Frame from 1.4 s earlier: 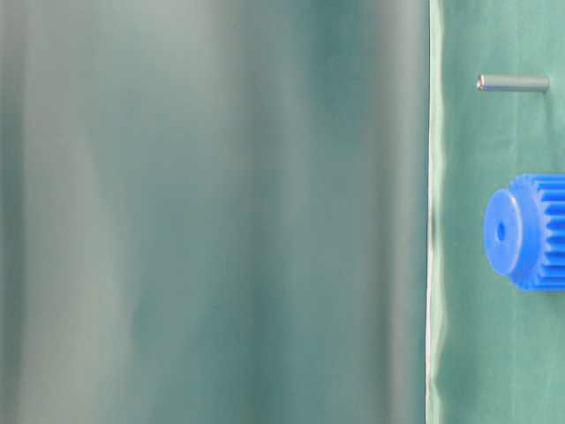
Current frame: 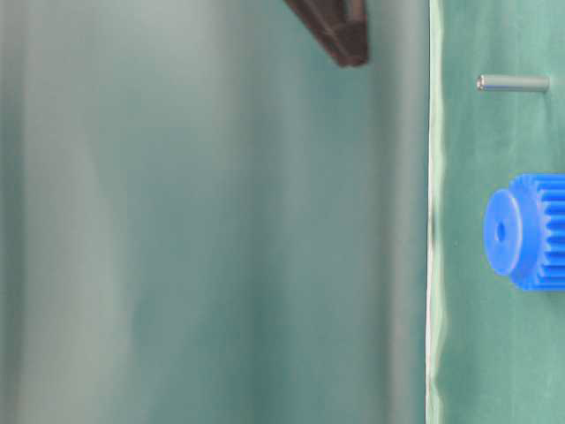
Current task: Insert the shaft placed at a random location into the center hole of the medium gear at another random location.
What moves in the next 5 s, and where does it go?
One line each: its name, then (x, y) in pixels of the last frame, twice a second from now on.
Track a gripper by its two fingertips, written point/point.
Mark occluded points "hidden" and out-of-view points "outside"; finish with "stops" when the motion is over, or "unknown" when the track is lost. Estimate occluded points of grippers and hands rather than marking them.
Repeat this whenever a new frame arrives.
silver metal shaft: (513, 83) (513, 83) (513, 83) (495, 85) (472, 85) (437, 90) (439, 139) (435, 199) (434, 228) (448, 232) (464, 234)
black robot gripper: (358, 62)/(346, 63) (457, 78)/(434, 72) (502, 94)/(478, 84) (480, 93)/(465, 87) (452, 92)/(446, 88) (417, 98)/(411, 95) (419, 147)/(413, 143) (414, 207)/(408, 203) (412, 237)/(406, 233) (425, 242)/(420, 237) (442, 246)/(437, 240)

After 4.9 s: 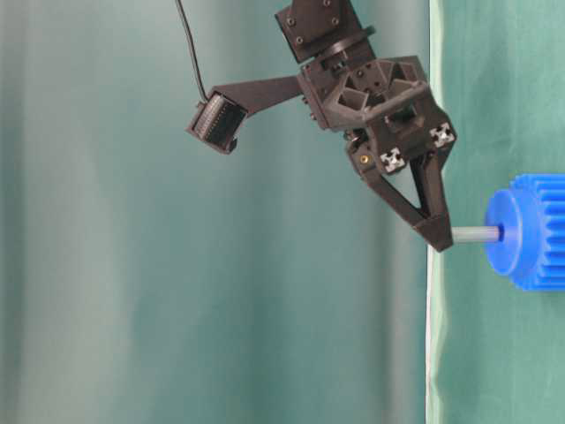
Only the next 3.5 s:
silver metal shaft: (464, 234) (453, 235) (440, 235) hidden hidden hidden hidden (522, 231)
black robot gripper: (442, 246)/(437, 240) (431, 246)/(426, 240) (418, 246)/(412, 240) (447, 245)/(442, 239) (477, 244)/(471, 238) (495, 244)/(487, 237) (483, 250)/(467, 237) (463, 257)/(440, 237)

